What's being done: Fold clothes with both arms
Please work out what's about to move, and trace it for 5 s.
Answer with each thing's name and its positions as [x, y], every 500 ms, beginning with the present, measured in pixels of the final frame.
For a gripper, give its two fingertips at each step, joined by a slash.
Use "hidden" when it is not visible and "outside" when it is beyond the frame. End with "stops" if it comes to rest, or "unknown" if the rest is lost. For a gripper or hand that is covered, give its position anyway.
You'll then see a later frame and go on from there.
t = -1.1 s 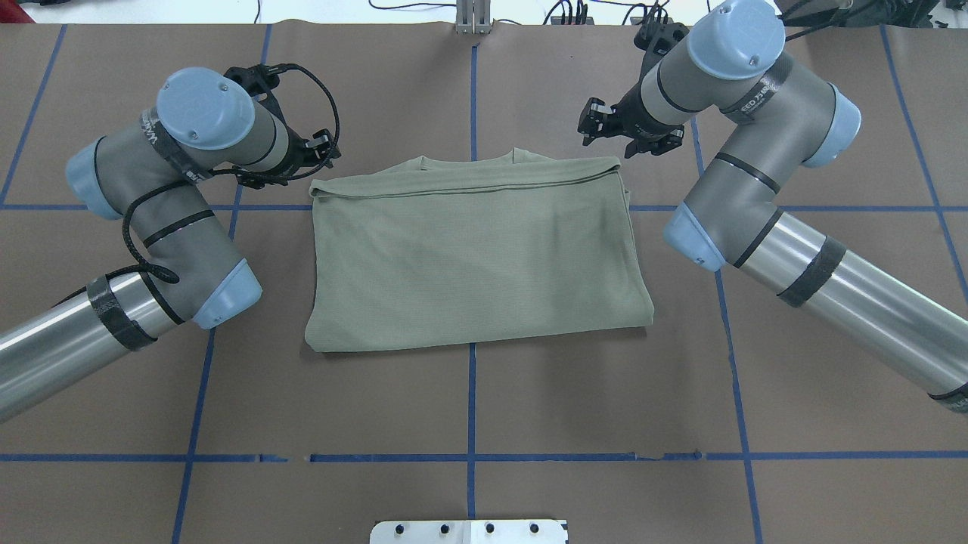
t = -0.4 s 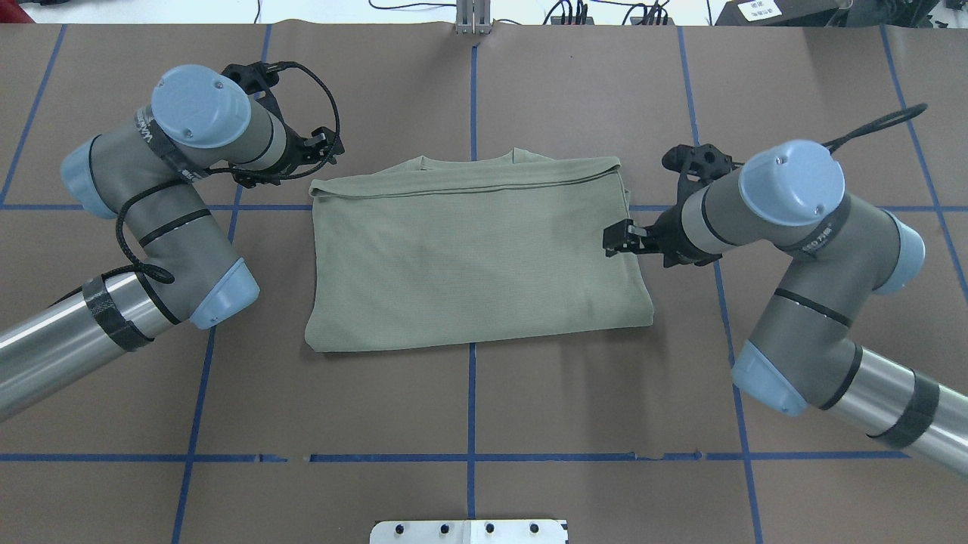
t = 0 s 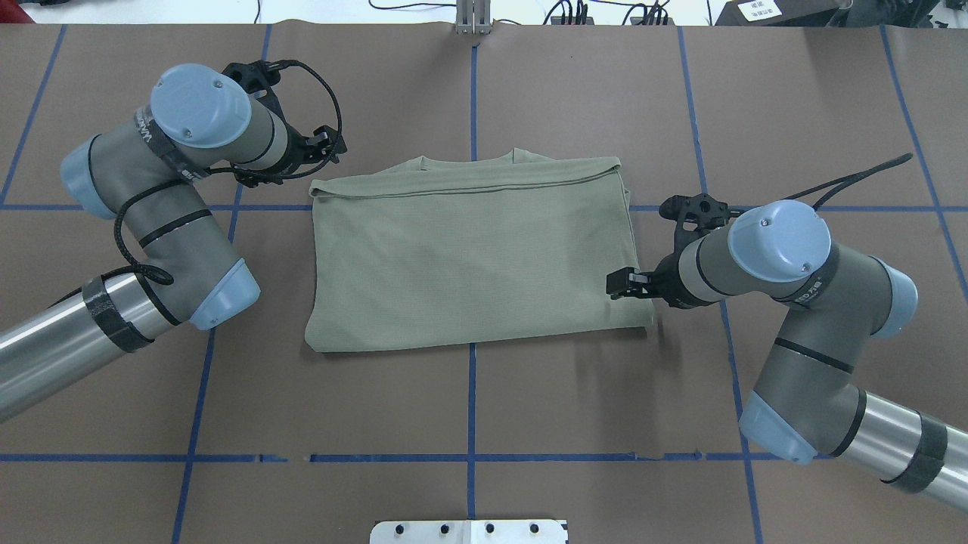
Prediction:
olive green folded shirt: [476, 252] [476, 252] [483, 257] [505, 275] [541, 308] [587, 365] [611, 402] stops
robot's left gripper: [282, 178]/[334, 159] [282, 177]/[334, 159] [281, 178]/[332, 159] [281, 178]/[333, 159] [281, 177]/[332, 158] [278, 173]/[330, 154] [284, 174]/[336, 154] [326, 250]/[378, 230] [400, 370]/[449, 340] [412, 404]/[460, 373] [415, 402]/[459, 372]
robot's right gripper: [615, 293]/[668, 300] [614, 303]/[663, 308] [631, 306]/[637, 307] [646, 317]/[647, 317] [704, 408]/[706, 408] [745, 540]/[746, 540] outside [678, 453]/[740, 457] [662, 372]/[722, 382] [664, 360]/[723, 372] [664, 359]/[723, 371]

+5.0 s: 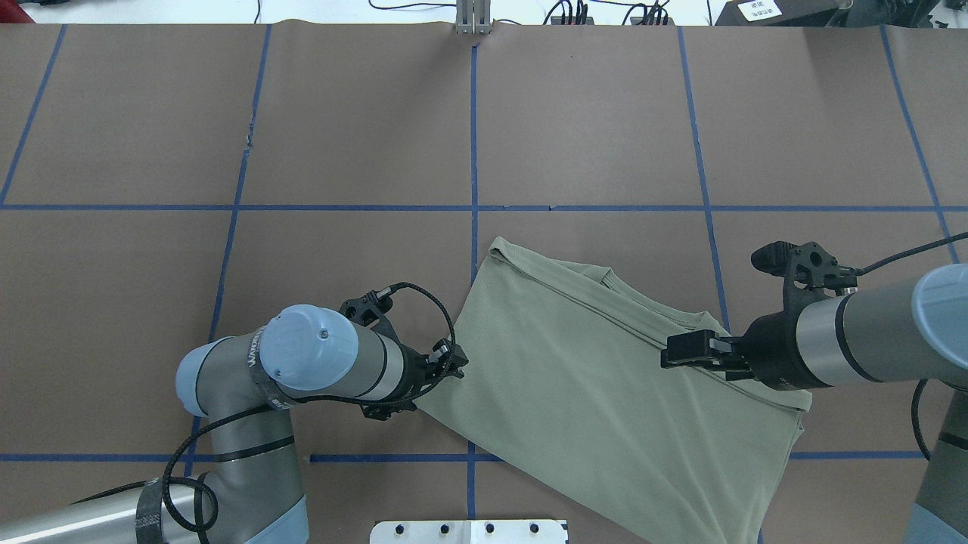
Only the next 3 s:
olive green folded shirt: [611, 402] [610, 400] [608, 397] [557, 358] [501, 307] [490, 278] [481, 251]
robot's left gripper: [415, 402]/[459, 372] [437, 390]/[447, 384] [433, 369]/[437, 367] [400, 289]/[403, 287] [369, 208]/[372, 206] [388, 153]/[391, 151] [403, 121]/[406, 119]

